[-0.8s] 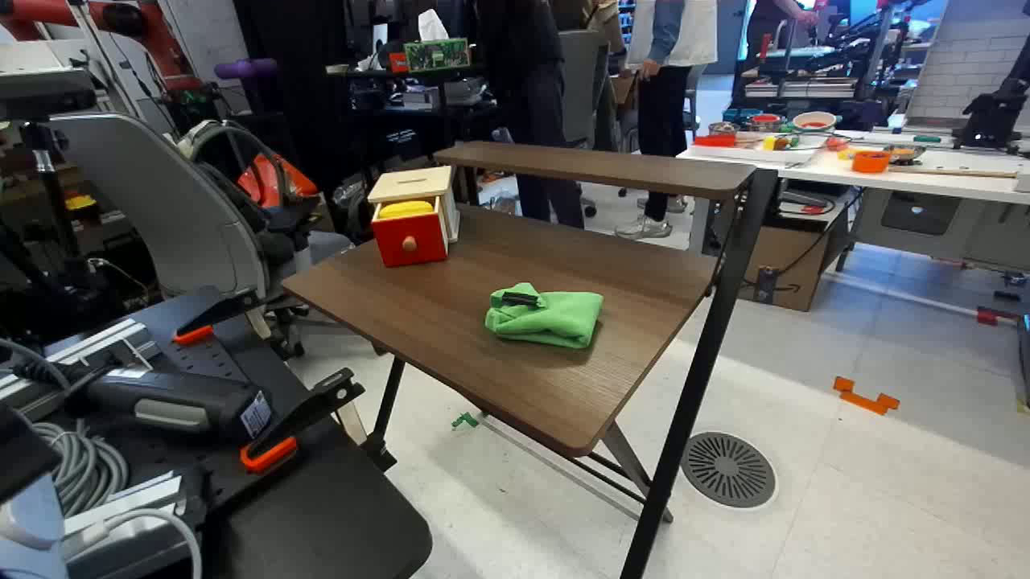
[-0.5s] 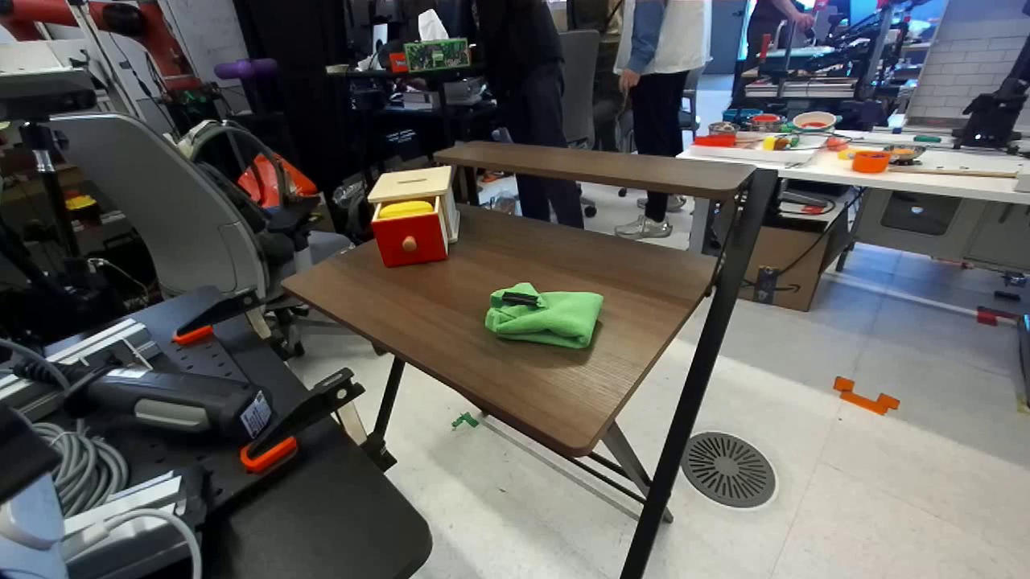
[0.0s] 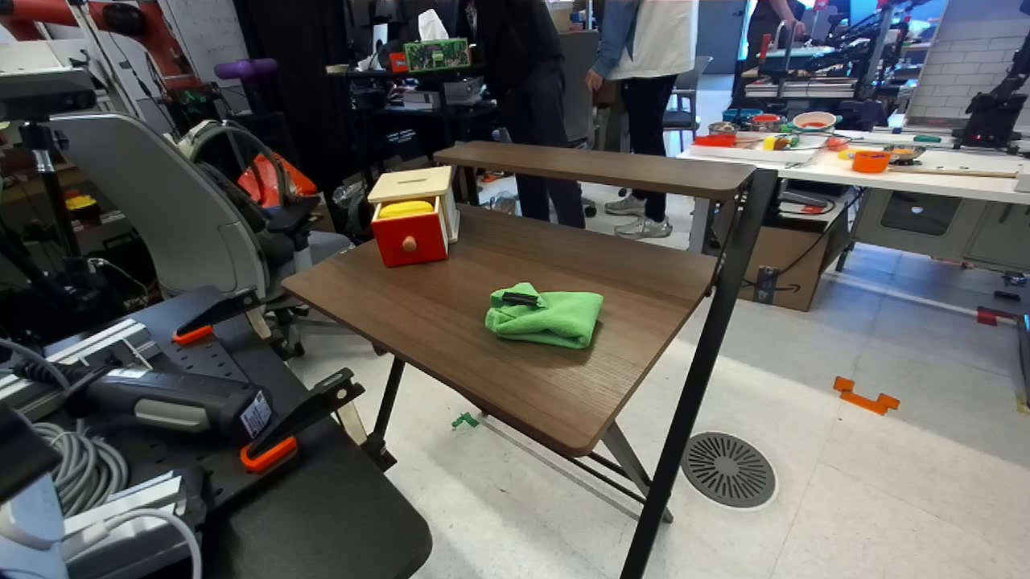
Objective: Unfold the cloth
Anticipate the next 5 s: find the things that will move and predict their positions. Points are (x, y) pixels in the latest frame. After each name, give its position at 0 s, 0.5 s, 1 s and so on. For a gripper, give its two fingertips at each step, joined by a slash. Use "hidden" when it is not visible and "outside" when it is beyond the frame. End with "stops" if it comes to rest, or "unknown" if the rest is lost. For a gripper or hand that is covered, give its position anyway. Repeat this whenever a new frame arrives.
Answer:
gripper: outside outside (428, 123)/(421, 100) (454, 273)/(467, 229) (486, 311)/(504, 267) (516, 319)/(531, 277) (520, 315)/(534, 275) (514, 298)/(527, 259) (509, 303)/(520, 272) (510, 304)/(513, 295) (518, 294)/(518, 292)

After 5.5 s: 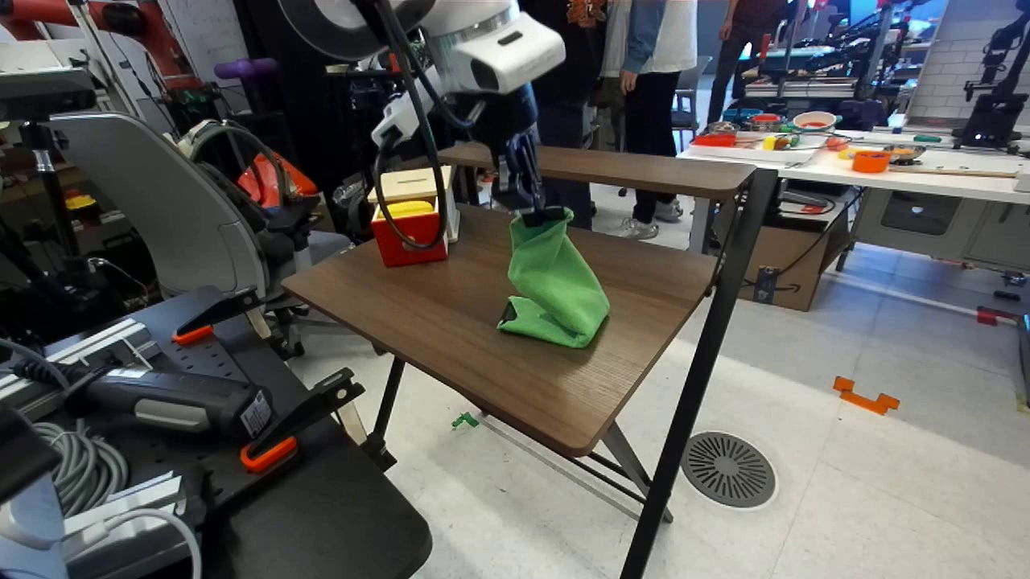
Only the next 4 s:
green cloth: (554, 286) (559, 268) (575, 289) (593, 311) (610, 331) (621, 340) (617, 343) (613, 344) (603, 344)
gripper: (534, 226)/(534, 225) (556, 197)/(557, 196) (589, 232)/(590, 231) (633, 271)/(633, 269) (668, 272)/(668, 271) (669, 296)/(670, 295) (665, 307)/(666, 300) (679, 302)/(678, 274) (691, 251)/(683, 215)

